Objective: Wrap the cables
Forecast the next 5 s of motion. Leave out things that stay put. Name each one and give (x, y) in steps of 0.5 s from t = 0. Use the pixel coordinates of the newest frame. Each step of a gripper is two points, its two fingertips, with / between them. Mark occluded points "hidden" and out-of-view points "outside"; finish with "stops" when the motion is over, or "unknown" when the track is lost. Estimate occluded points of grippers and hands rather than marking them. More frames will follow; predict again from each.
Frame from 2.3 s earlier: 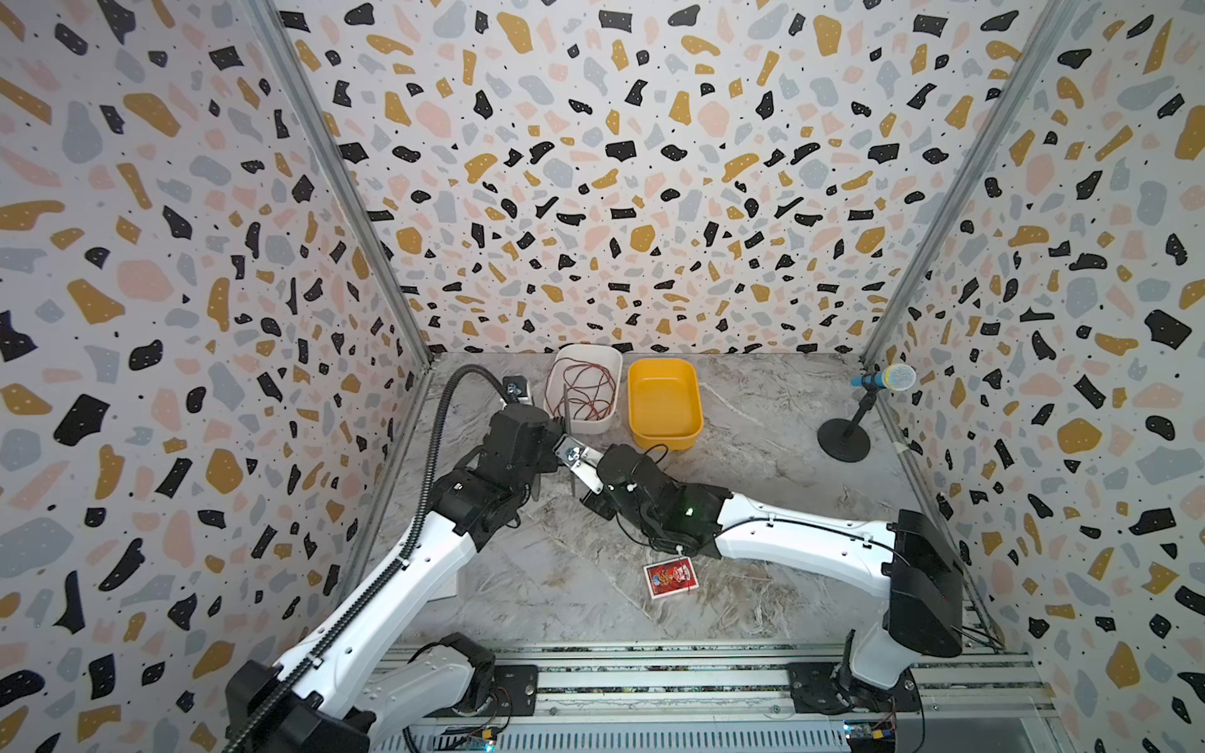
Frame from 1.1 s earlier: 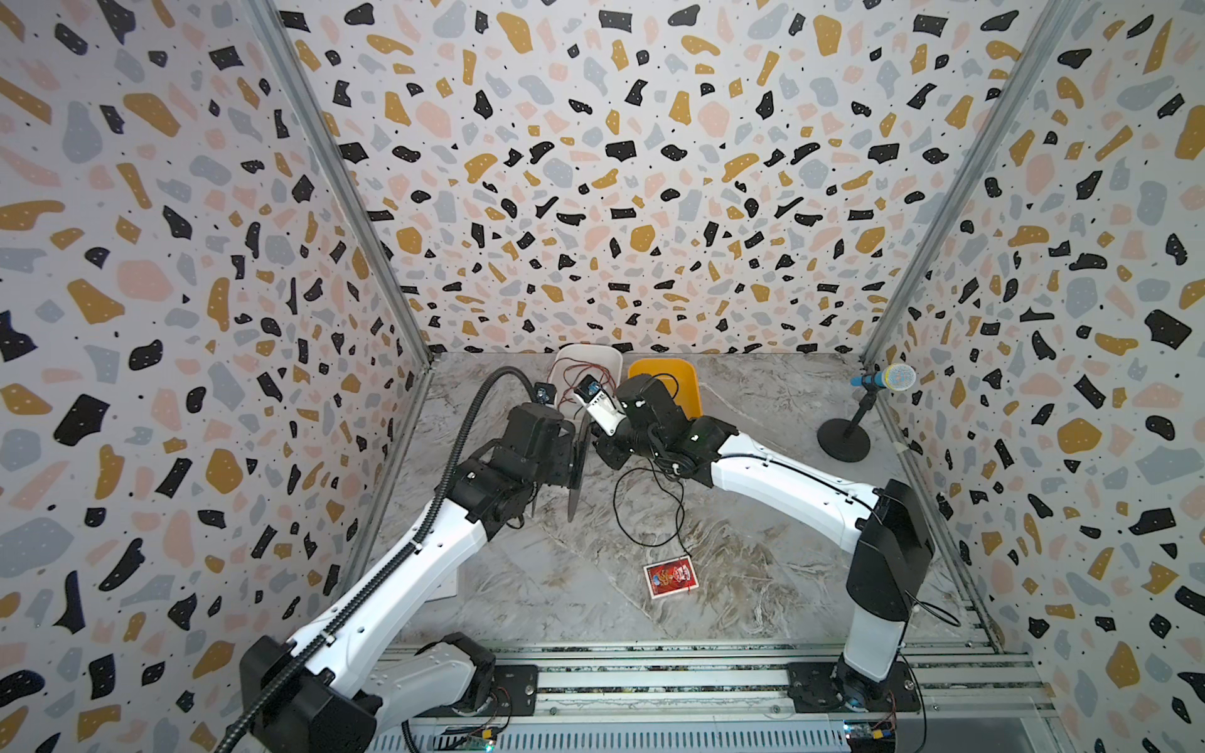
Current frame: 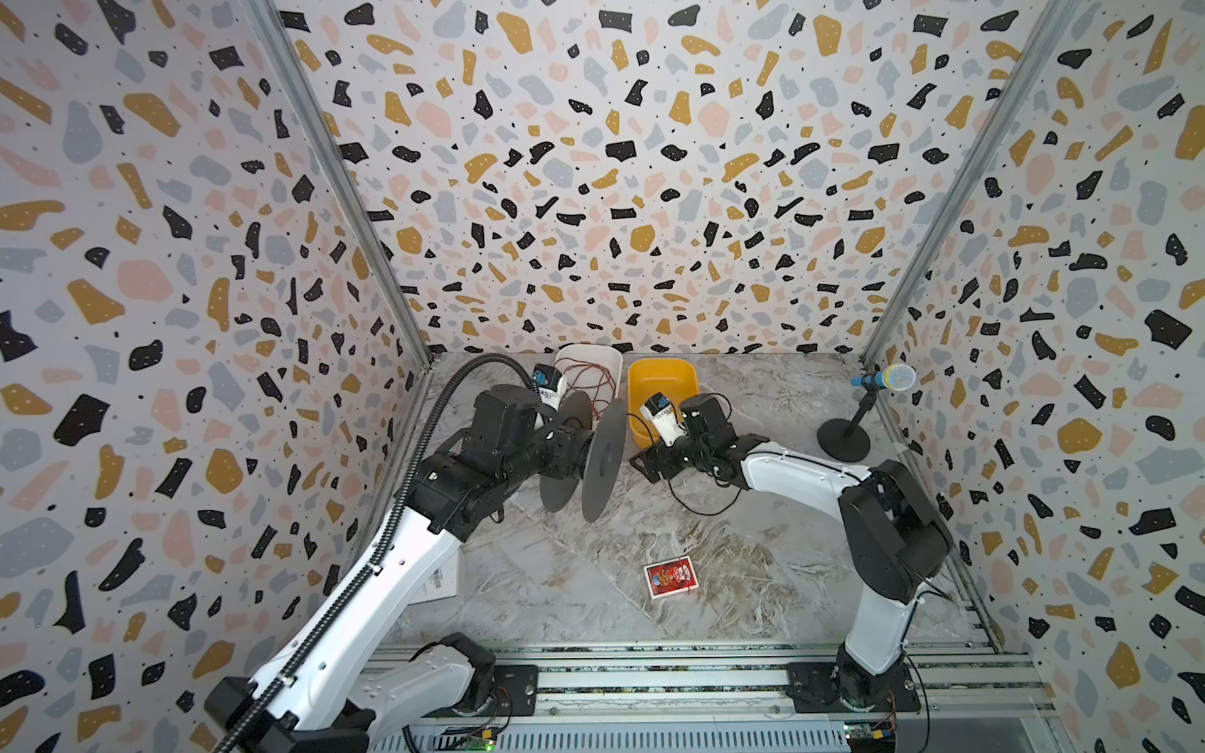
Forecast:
grey cable spool: (586, 454) (591, 445) (593, 442) (592, 435) (577, 418) (545, 402) (522, 419) (538, 436) (544, 450) (551, 464) (560, 468)
black cable: (682, 474) (664, 462) (663, 460) (665, 464) (661, 471) (648, 477) (634, 489) (610, 491) (601, 498) (596, 503) (616, 490)
robot's left gripper: (568, 429)/(568, 429) (574, 417)/(574, 417) (575, 416)/(575, 416) (575, 412)/(575, 412) (553, 393)/(554, 393) (517, 389)/(518, 389) (493, 411)/(494, 411) (513, 420)/(514, 420) (523, 415)/(523, 415) (532, 432)/(533, 432) (543, 445)/(543, 445)
robot's right gripper: (629, 462)/(657, 442) (660, 484)/(688, 461) (667, 477)/(690, 457) (646, 463)/(658, 451) (634, 464)/(635, 463) (587, 493)/(588, 492) (559, 504)/(560, 502) (574, 479)/(575, 477) (576, 452)/(579, 448) (573, 440)/(578, 436) (590, 407)/(596, 402)

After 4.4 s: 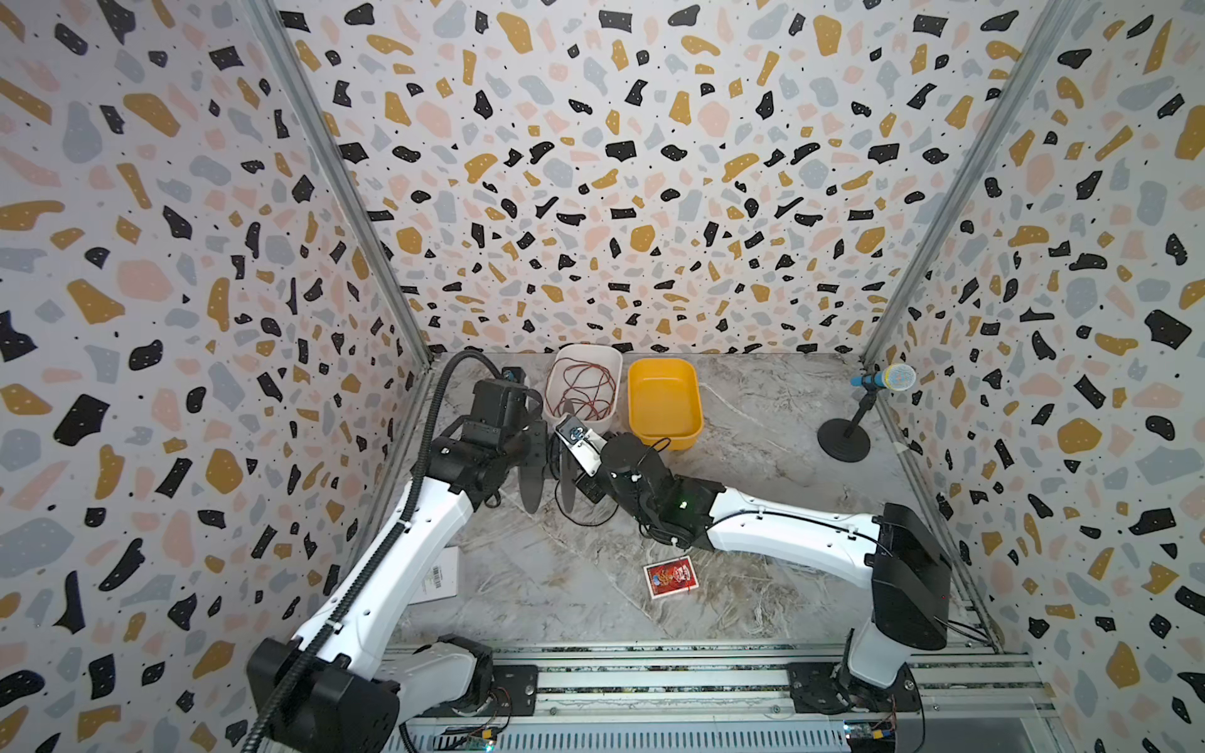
grey cable spool: (550, 463) (559, 468) (569, 450) (578, 412) (578, 390) (576, 386) (576, 386) (572, 386) (548, 386) (538, 405) (549, 431)
black cable: (593, 505) (613, 492) (617, 500) (602, 512) (595, 515) (586, 518) (586, 521) (587, 542) (589, 555) (597, 548) (614, 522)
robot's left gripper: (531, 432)/(532, 432) (541, 445)/(541, 445) (554, 425)/(554, 425) (560, 388)/(560, 388) (554, 365)/(554, 365) (553, 365)/(553, 365) (554, 365)/(554, 365) (548, 366)/(548, 366) (521, 366)/(522, 366) (516, 384)/(516, 384) (535, 410)/(535, 410)
robot's right gripper: (573, 443)/(578, 438) (588, 412)/(594, 406) (614, 405)/(623, 398) (635, 440)/(661, 419) (637, 457)/(662, 437) (620, 448)/(640, 431) (609, 455)/(620, 446) (604, 468)/(604, 468) (586, 486)/(587, 484) (569, 463)/(571, 461) (595, 421)/(597, 419)

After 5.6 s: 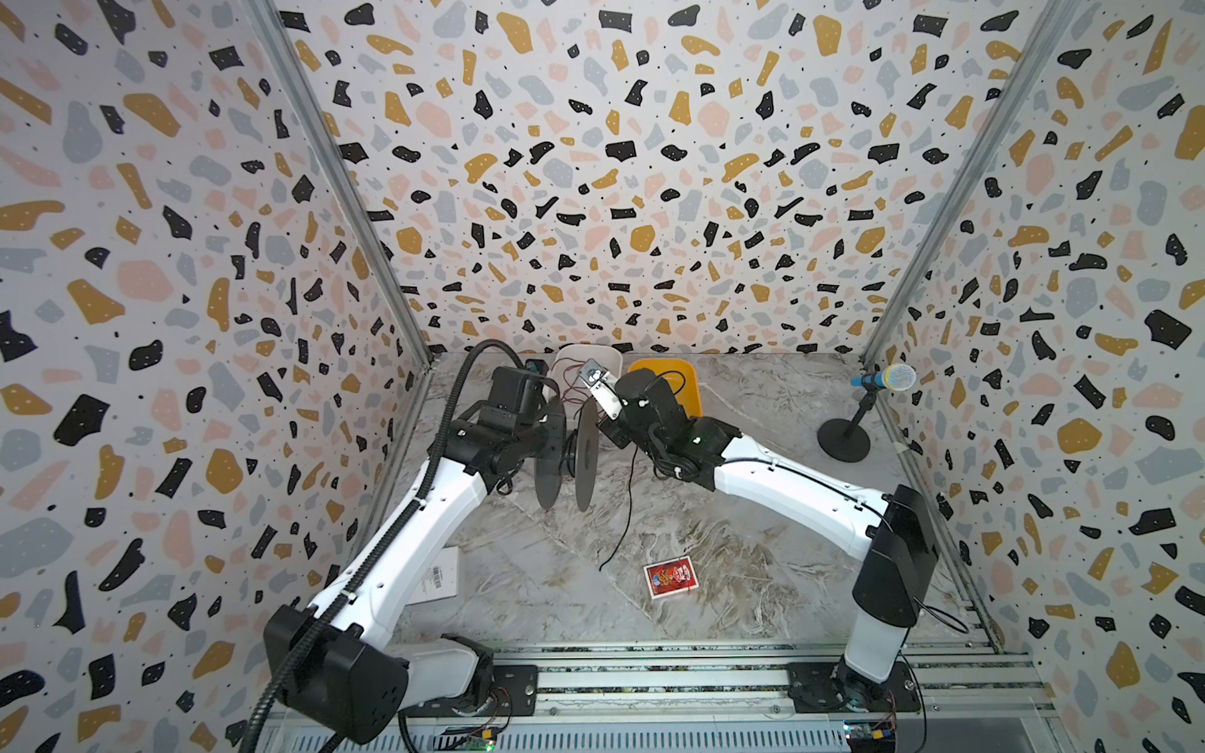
grey cable spool: (567, 456) (577, 452) (580, 439) (581, 423) (576, 399) (565, 378) (559, 384) (558, 399) (556, 414) (557, 433) (562, 454)
black cable: (623, 501) (622, 471) (623, 424) (634, 413) (625, 424) (621, 437) (599, 442) (583, 454) (567, 466) (563, 463) (567, 451)
robot's left gripper: (552, 428)/(553, 428) (559, 430)/(560, 430) (564, 413)/(564, 413) (564, 400)/(564, 400) (554, 377)/(554, 377) (537, 358)/(537, 358) (531, 365)/(532, 365) (530, 367)/(531, 367) (539, 386)/(539, 386) (527, 410)/(527, 410) (546, 428)/(546, 428)
robot's right gripper: (607, 394)/(609, 392) (620, 409)/(630, 399) (626, 451)/(650, 432) (639, 440)/(669, 414) (644, 435)/(675, 409) (620, 471)/(643, 437) (603, 462)/(620, 433) (596, 461)/(597, 459) (579, 501)/(580, 499) (581, 503)/(582, 501) (591, 437)/(592, 436)

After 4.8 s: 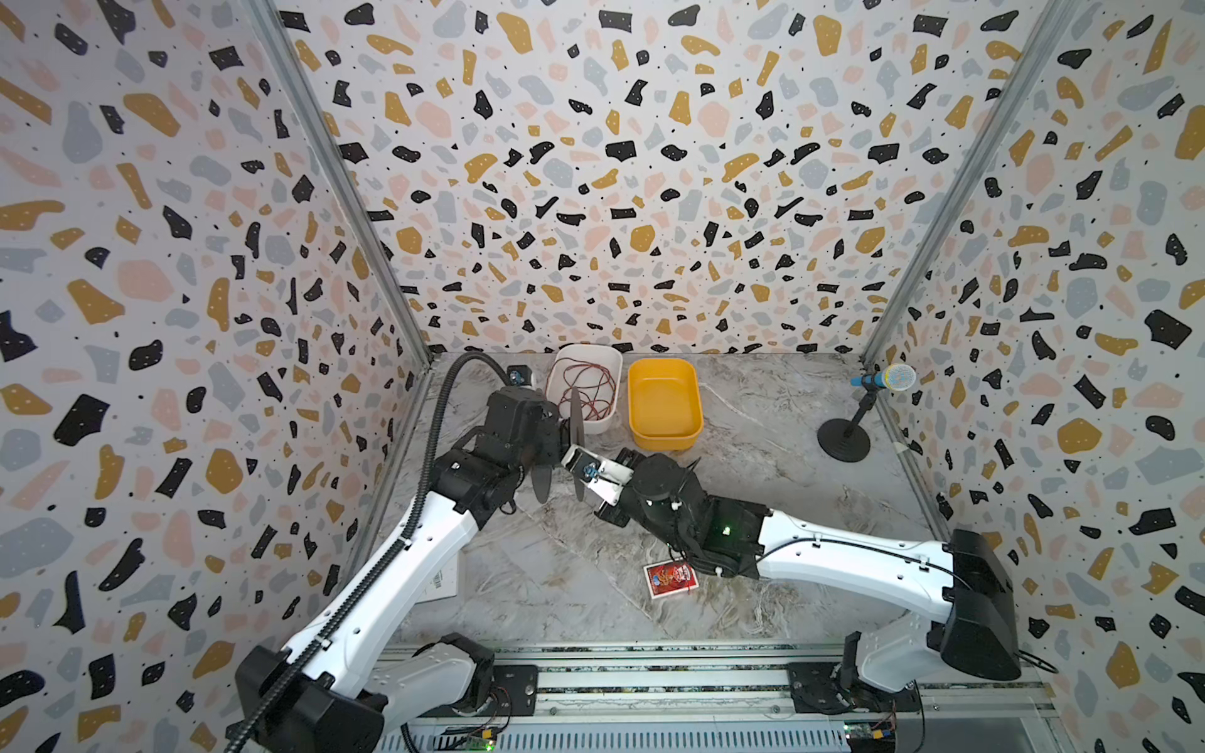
grey cable spool: (559, 446) (568, 460) (581, 466) (587, 470) (592, 475) (602, 476) (613, 475) (620, 478) (624, 484) (632, 482) (646, 475)
black cable: (565, 456) (576, 444) (595, 435) (612, 431) (621, 430) (630, 437) (638, 448) (645, 452) (648, 458) stops
robot's left gripper: (539, 424)/(539, 424) (552, 435)/(552, 435) (568, 438)/(569, 438) (578, 441)/(579, 442) (585, 443)/(586, 444) (595, 450)/(595, 450) (603, 445)/(604, 445) (609, 443)/(609, 443) (612, 451)/(612, 451) (617, 450)/(617, 450) (627, 443)/(627, 443)
robot's right gripper: (587, 460)/(589, 459) (599, 422)/(601, 420) (616, 418)/(618, 414) (638, 451)/(646, 441) (643, 437)/(657, 419) (648, 425)/(664, 410) (681, 440)/(703, 436) (700, 443)/(723, 440) (697, 421)/(710, 420) (686, 422)/(690, 423) (686, 425)/(691, 428)

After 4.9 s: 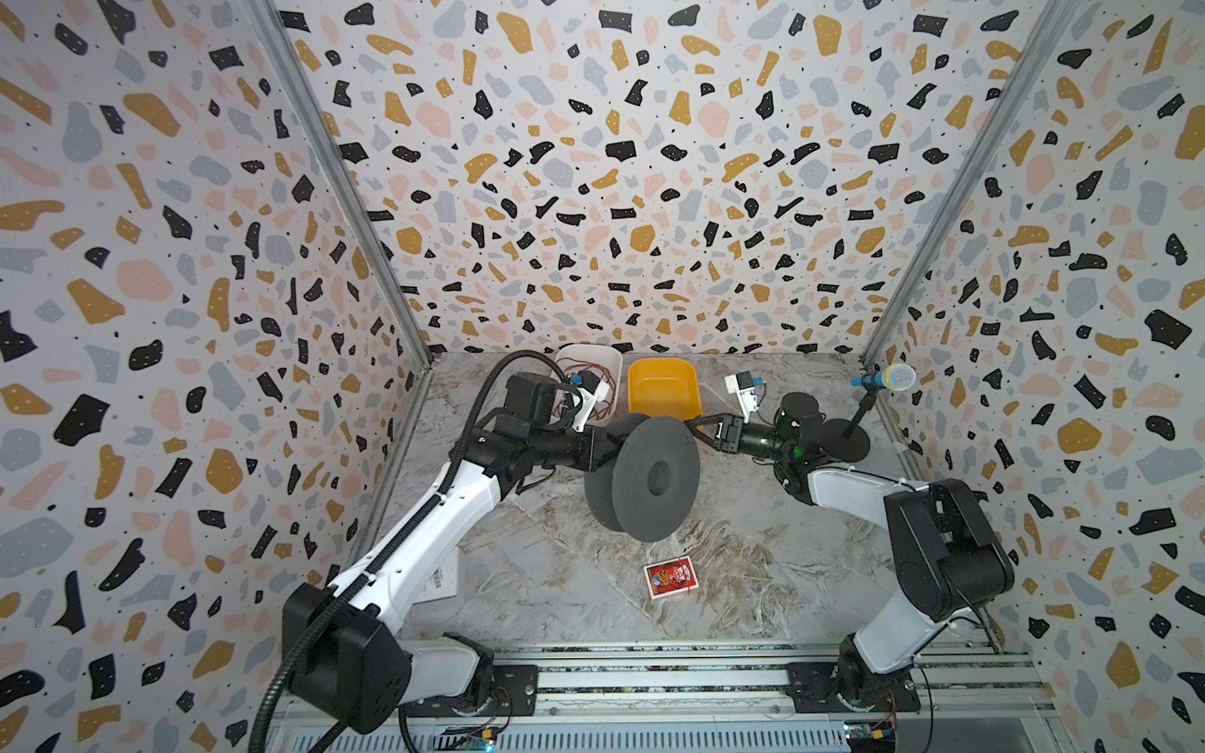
grey cable spool: (642, 476) (663, 471) (669, 462) (670, 453) (671, 448) (672, 448) (672, 453) (672, 457) (672, 462) (685, 462) (693, 465)
black cable: (650, 467) (668, 456) (670, 447) (670, 449) hidden hidden hidden hidden hidden hidden hidden
robot's left gripper: (624, 445)/(624, 445) (638, 440)/(638, 440) (643, 434)/(643, 434) (639, 436)/(640, 436) (641, 431)/(641, 430) (641, 433)/(641, 433) (643, 437)/(643, 437) (644, 441)/(644, 441) (643, 454)/(645, 451) (641, 471)/(645, 466) (638, 477)/(644, 472)
robot's right gripper: (684, 424)/(690, 426) (697, 420)/(694, 420) (703, 420)/(696, 422) (725, 421)/(730, 430) (741, 429)/(749, 435) (739, 439)/(741, 443) (718, 447)/(717, 451) (707, 447)/(707, 449) (707, 451)/(707, 453) (719, 455)/(719, 456) (725, 455)/(725, 457)

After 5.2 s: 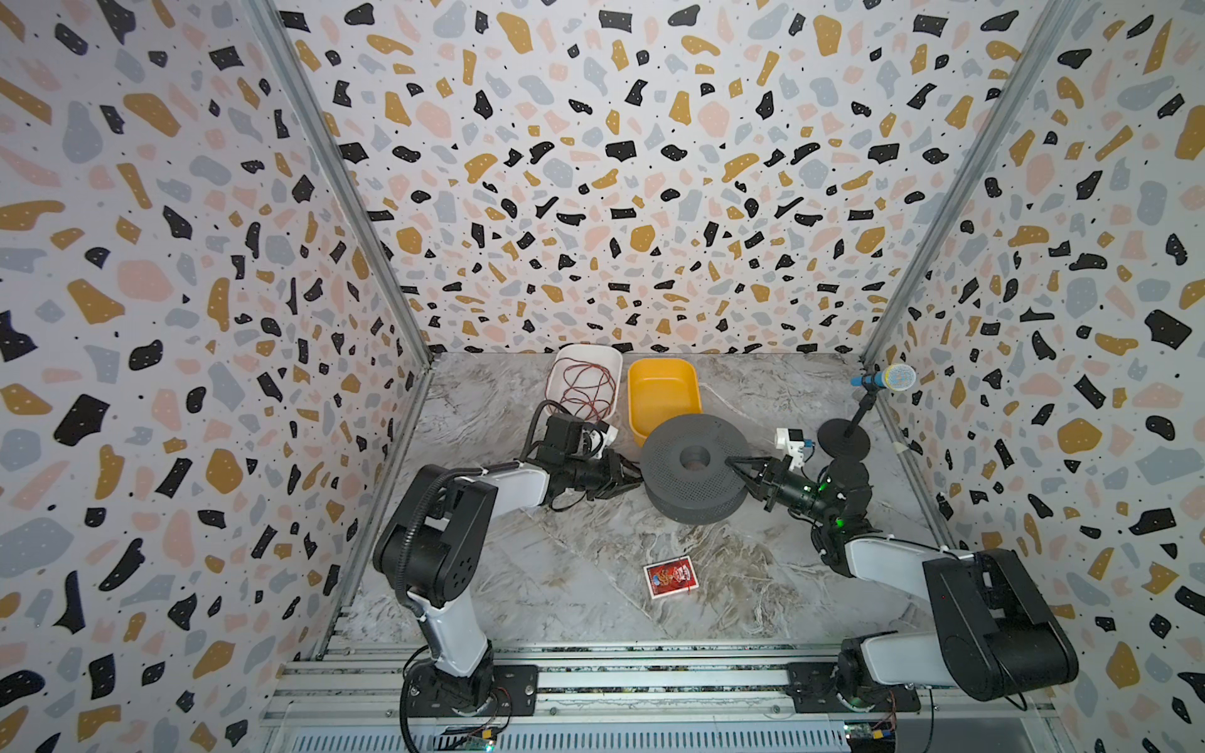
grey cable spool: (695, 467) (703, 470) (709, 478) (713, 485) stops
robot's left gripper: (638, 479)/(644, 474) (623, 494)/(634, 488) (614, 494)/(627, 489) (601, 470)/(630, 463) (589, 460)/(626, 455) (563, 434)/(606, 429) (513, 424)/(561, 421) (463, 468)/(512, 465) (442, 475)/(490, 465) (433, 476)/(482, 461) (433, 476)/(481, 461)
robot's right gripper: (728, 459)/(728, 461) (735, 462)/(734, 464) (741, 469)/(741, 471) (742, 481)/(742, 483) (741, 484)/(741, 490) (757, 482)/(759, 501) (780, 473)/(804, 495) (797, 470)/(842, 479) (782, 479)/(832, 476) (791, 456)/(840, 457) (789, 459)/(837, 459)

